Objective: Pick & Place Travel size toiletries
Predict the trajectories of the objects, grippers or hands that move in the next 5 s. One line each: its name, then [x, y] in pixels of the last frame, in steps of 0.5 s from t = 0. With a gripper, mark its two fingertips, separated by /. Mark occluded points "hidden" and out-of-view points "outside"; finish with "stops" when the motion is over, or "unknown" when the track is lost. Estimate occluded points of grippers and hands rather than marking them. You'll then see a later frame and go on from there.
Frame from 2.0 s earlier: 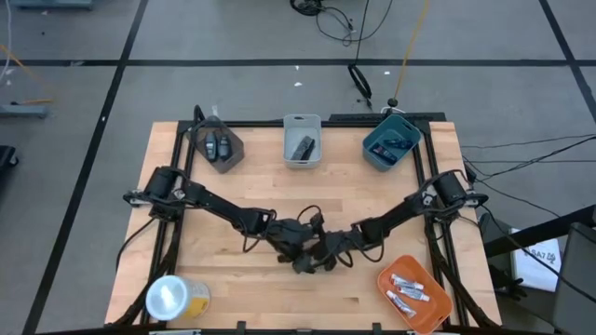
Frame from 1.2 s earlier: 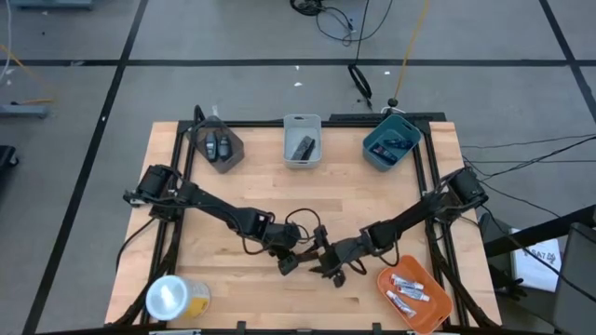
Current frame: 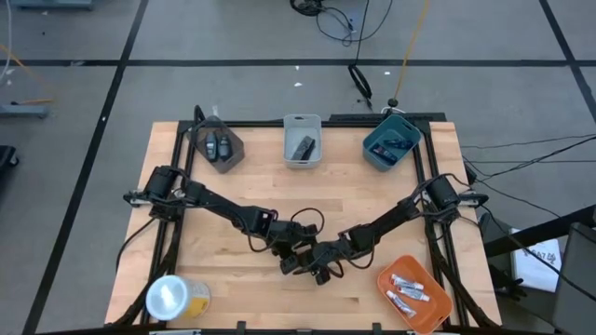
black folding comb: [302, 259] [300, 259] [297, 261] [288, 265] [277, 270] [277, 271] [277, 272] [278, 272] [281, 274] [282, 270] [282, 266]
robot's left gripper: [294, 260]/[297, 268] [294, 261]/[297, 269] [296, 260]/[298, 268] [299, 261]/[301, 269] [300, 262]/[302, 269] [277, 264]/[279, 270] [260, 271]/[266, 284] [271, 267]/[276, 278] [271, 278]/[272, 282] [266, 290]/[266, 290] [283, 265]/[283, 265]
robot's right gripper: [304, 252]/[300, 238] [304, 251]/[300, 237] [303, 250]/[300, 236] [302, 248]/[300, 237] [300, 245]/[300, 245] [297, 253]/[297, 250] [287, 271]/[280, 250] [290, 271]/[284, 252] [292, 267]/[286, 248] [292, 267]/[285, 249] [296, 259]/[291, 241]

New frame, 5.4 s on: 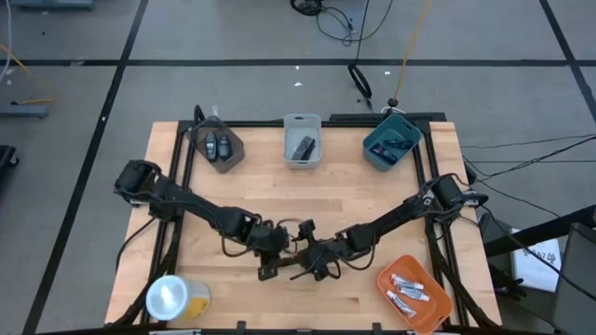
robot's left gripper: [282, 260]/[282, 260] [278, 255]/[280, 265] [280, 259]/[282, 273] [284, 265]/[284, 277] [285, 267]/[286, 276] [286, 269]/[286, 276] [285, 268]/[285, 276] [281, 277]/[282, 286] [286, 264]/[290, 272] [276, 272]/[278, 281] [285, 250]/[287, 259]
robot's right gripper: [297, 258]/[292, 240] [293, 267]/[288, 248] [293, 265]/[287, 247] [292, 262]/[288, 243] [292, 261]/[287, 242] [291, 261]/[286, 242] [291, 261]/[286, 242] [295, 278]/[285, 262] [291, 274]/[281, 258] [288, 263]/[280, 246] [293, 267]/[287, 249]

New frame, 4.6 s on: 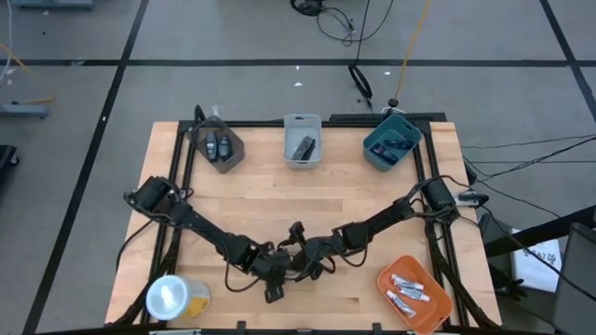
black folding comb: [287, 267] [293, 266] [297, 262] [294, 253] [291, 244] [290, 240] stops
robot's left gripper: [277, 270]/[279, 279] [287, 249]/[288, 257] [279, 224]/[280, 234] [288, 220]/[289, 231] [291, 232]/[289, 244] [295, 241]/[293, 249] [280, 238]/[281, 247] [277, 230]/[278, 240] [276, 226]/[277, 236] [285, 237]/[285, 246] [288, 241]/[288, 249]
robot's right gripper: [288, 262]/[280, 245] [294, 264]/[289, 246] [296, 243]/[295, 225] [301, 237]/[301, 219] [301, 236]/[302, 218] [302, 237]/[301, 219] [302, 238]/[301, 220] [300, 241]/[299, 223] [297, 240]/[296, 222] stops

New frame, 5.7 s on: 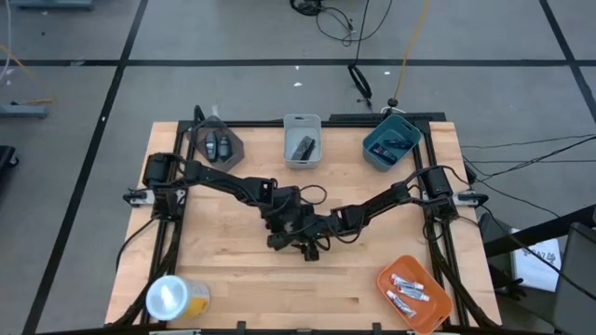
black folding comb: [289, 236] [291, 237] [292, 237] [292, 237] [292, 237] [291, 237] [290, 237] [290, 238] [290, 238] [293, 229] [297, 217]
robot's left gripper: [287, 240]/[287, 248] [281, 234]/[283, 242] [290, 240]/[292, 248] [291, 241]/[292, 249] [291, 241]/[292, 249] [291, 243]/[291, 250] [291, 243]/[291, 251] [291, 244]/[292, 252] [292, 240]/[292, 248] [292, 214]/[292, 225] [284, 200]/[283, 213]
robot's right gripper: [298, 238]/[297, 221] [296, 239]/[295, 222] [298, 240]/[296, 223] [298, 240]/[296, 223] [298, 240]/[296, 223] [298, 240]/[296, 224] [298, 240]/[296, 224] [298, 242]/[297, 235] [298, 241]/[298, 241] [301, 242]/[300, 241] [297, 220]/[297, 220]

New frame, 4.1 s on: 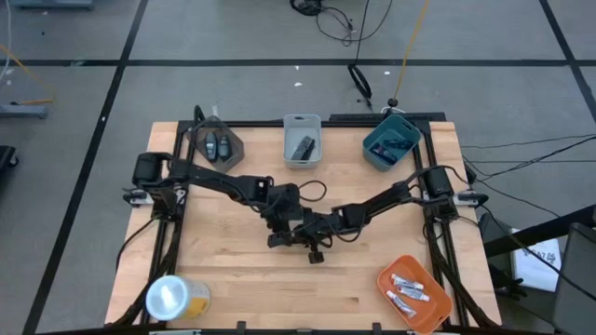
black folding comb: [290, 238] [294, 226] [297, 206] [296, 155] [295, 136] [297, 136] [300, 146] stops
robot's left gripper: [291, 238]/[291, 246] [291, 209]/[290, 221] [284, 199]/[283, 211] [275, 187]/[277, 199] [271, 186]/[273, 197] [270, 186]/[272, 197] [270, 186]/[272, 197] [268, 186]/[270, 197] [238, 170]/[241, 182] [222, 171]/[224, 182] [226, 179]/[228, 189]
robot's right gripper: [298, 240]/[298, 240] [300, 240]/[300, 240] [298, 208]/[298, 208] [298, 154]/[298, 154] [294, 139]/[294, 138] [298, 139]/[298, 138] [296, 139]/[302, 132] [296, 138]/[304, 130] [313, 145]/[316, 134] [361, 161]/[363, 146] [372, 178]/[372, 163]

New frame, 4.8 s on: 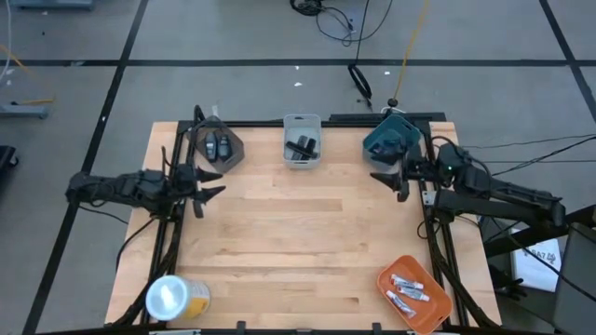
robot's left gripper: [225, 175]/[227, 186] [228, 181]/[229, 191] [228, 182]/[230, 192] [228, 183]/[230, 193] [229, 186]/[230, 196] stops
robot's right gripper: [370, 171]/[371, 157] [375, 186]/[375, 170] [375, 190]/[375, 175] [372, 193]/[372, 178] [374, 206]/[372, 190] [373, 214]/[370, 198] stops

